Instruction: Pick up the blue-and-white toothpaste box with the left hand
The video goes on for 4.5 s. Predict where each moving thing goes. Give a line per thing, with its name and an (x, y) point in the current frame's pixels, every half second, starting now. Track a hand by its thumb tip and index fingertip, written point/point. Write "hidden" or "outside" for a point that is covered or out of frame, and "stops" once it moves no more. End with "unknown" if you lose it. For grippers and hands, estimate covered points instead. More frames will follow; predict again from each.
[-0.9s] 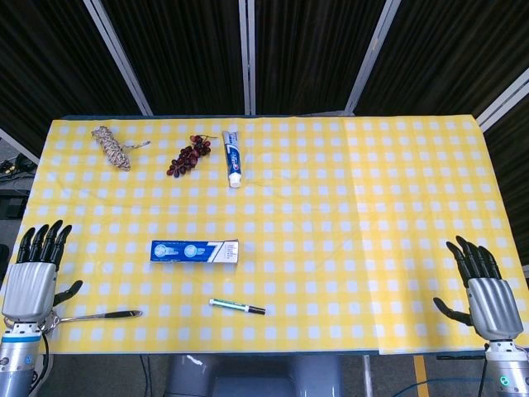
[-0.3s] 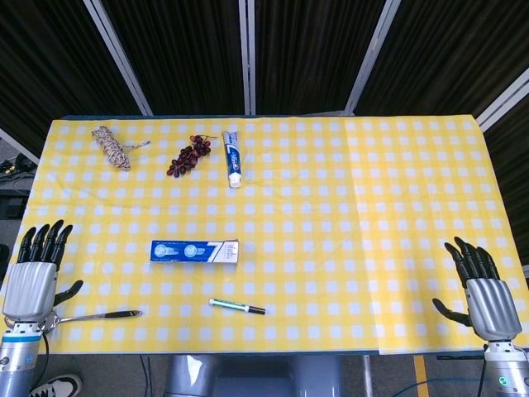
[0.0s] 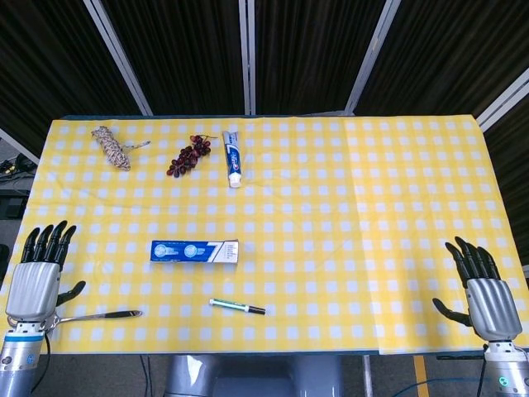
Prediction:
blue-and-white toothpaste box: (194, 251) (194, 251) (194, 251) (194, 251) (194, 253) (190, 255) (176, 233) (146, 199) (128, 170) (124, 167)
blue-and-white toothpaste tube: hidden hidden hidden hidden hidden hidden hidden hidden (229, 195) (247, 191)
left robot hand: (83, 283)/(74, 227) (116, 276)/(117, 221) (161, 269)/(173, 223) (178, 272)/(191, 230) (181, 272)/(193, 235) (178, 268)/(188, 241) (159, 248)/(174, 218) (109, 214)/(147, 179) (68, 190)/(140, 158) (76, 181)/(133, 154)
right robot hand: (434, 299)/(446, 243) (437, 298)/(451, 242) (441, 297)/(458, 241) (445, 296)/(464, 238) (447, 295)/(466, 238) (446, 295)/(464, 238) stops

